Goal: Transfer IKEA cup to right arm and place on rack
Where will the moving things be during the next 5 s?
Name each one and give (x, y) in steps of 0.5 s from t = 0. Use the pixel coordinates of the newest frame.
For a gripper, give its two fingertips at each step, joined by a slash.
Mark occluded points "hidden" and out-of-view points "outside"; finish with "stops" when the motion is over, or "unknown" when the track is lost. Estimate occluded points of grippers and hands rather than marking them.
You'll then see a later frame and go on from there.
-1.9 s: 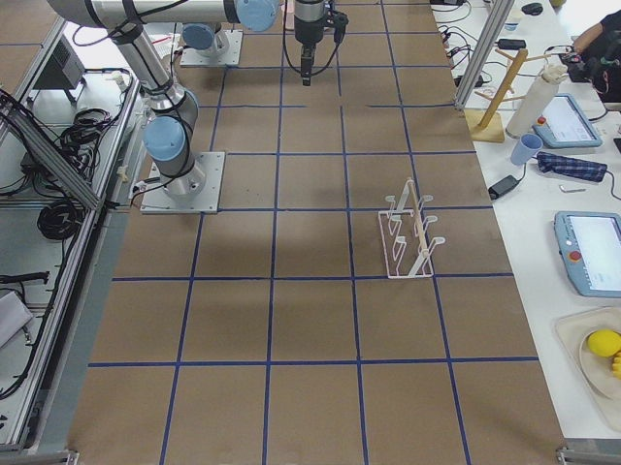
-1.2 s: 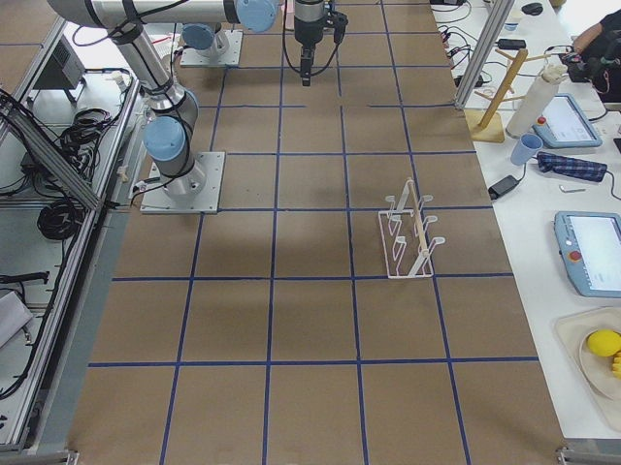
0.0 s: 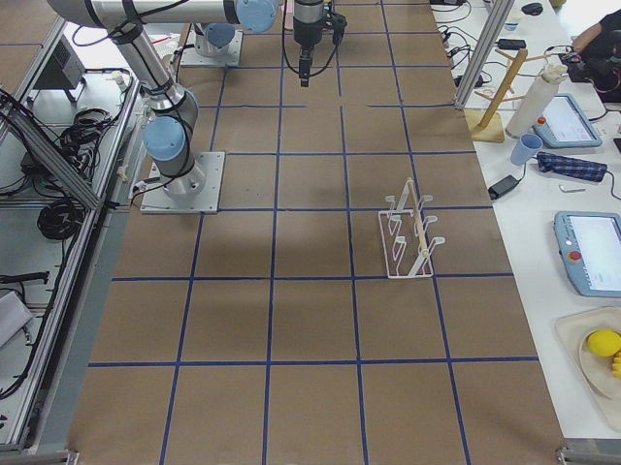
robot's right gripper: (308, 67)/(304, 86) (308, 67)/(304, 86) (309, 65)/(305, 85) (311, 56)/(308, 78) (311, 33)/(308, 59) (314, 6)/(310, 36) outside/(316, 27) outside/(318, 15) outside/(319, 9) stops

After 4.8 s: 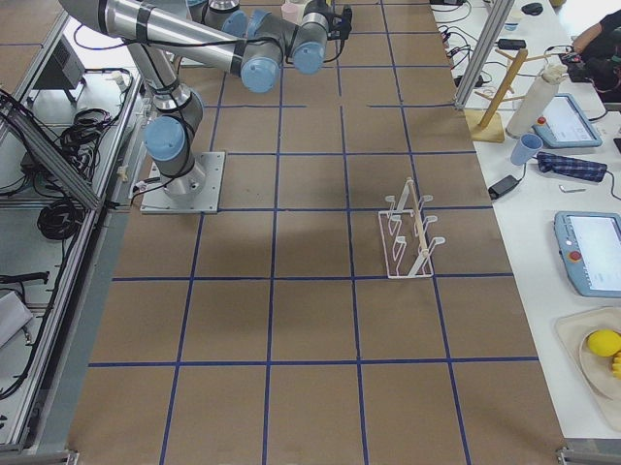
robot's right gripper: outside/(322, 5) outside/(321, 6) outside/(321, 6) outside/(320, 7) outside/(317, 9) outside/(313, 8) outside/(308, 2) outside outside outside outside

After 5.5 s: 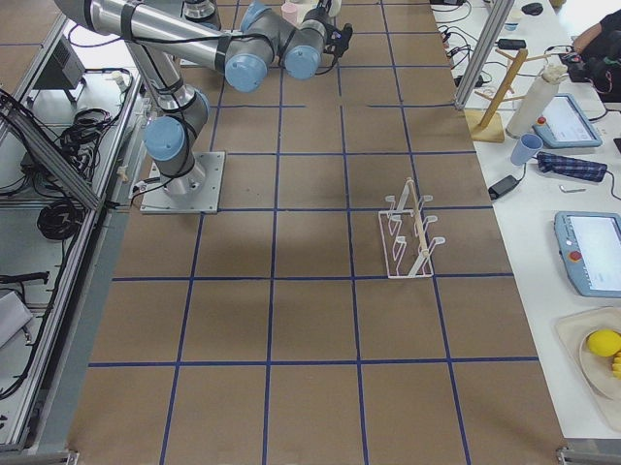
white cup: (331, 5) (333, 49) (336, 92) (345, 128) (363, 152) (381, 176) (390, 191) (389, 198) (386, 202) (384, 205) (383, 206)
robot's left gripper: outside outside (322, 11)/(322, 1) outside/(332, 3) outside outside outside outside outside outside outside
robot's right gripper: outside/(324, 15) (335, 27)/(327, 49) (331, 74)/(327, 96) (346, 124)/(348, 142) (371, 155)/(377, 172) (383, 169)/(389, 185) (386, 178)/(393, 195) (384, 184)/(390, 201) (382, 189)/(388, 206) (381, 193)/(386, 210) (380, 194)/(385, 211)

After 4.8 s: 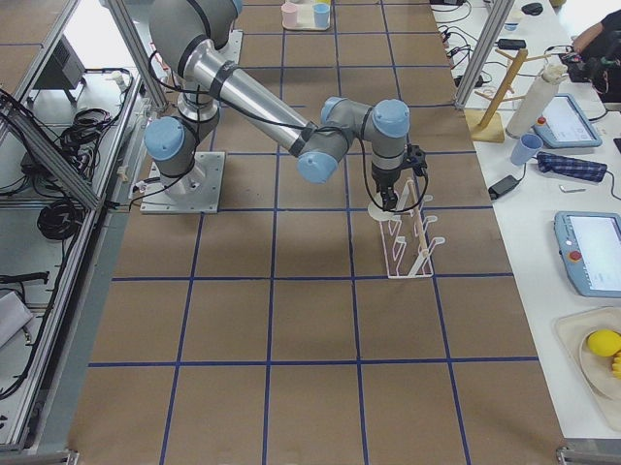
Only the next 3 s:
robot's right gripper: (380, 194)/(386, 210) (379, 193)/(386, 213) (377, 180)/(385, 205) (348, 126)/(350, 151) (321, 75)/(321, 98) (302, 64)/(302, 86) (299, 63)/(298, 84)

